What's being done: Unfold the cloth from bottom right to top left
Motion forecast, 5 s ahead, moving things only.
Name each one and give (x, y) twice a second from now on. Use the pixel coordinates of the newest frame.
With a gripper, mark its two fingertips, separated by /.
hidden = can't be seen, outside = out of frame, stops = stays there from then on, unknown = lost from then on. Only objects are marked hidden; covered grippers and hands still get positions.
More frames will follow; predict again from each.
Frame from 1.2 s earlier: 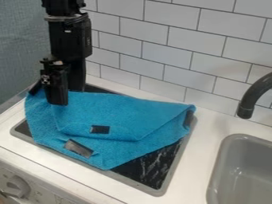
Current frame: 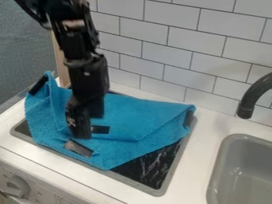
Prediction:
black robot gripper: (82, 138)/(97, 118) (94, 144)/(107, 125) (100, 140)/(110, 126) (102, 138)/(108, 129) (101, 139)/(105, 133) (99, 121)/(104, 115) (99, 88)/(104, 83) (104, 80)/(108, 75) (105, 82)/(108, 78) (106, 82)/(110, 75) (109, 79)/(114, 69)

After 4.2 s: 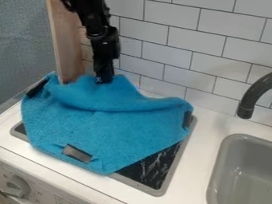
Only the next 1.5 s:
black robot gripper: (105, 83)/(108, 78) (107, 81)/(112, 72) (110, 78)/(116, 66) (112, 76)/(120, 60)

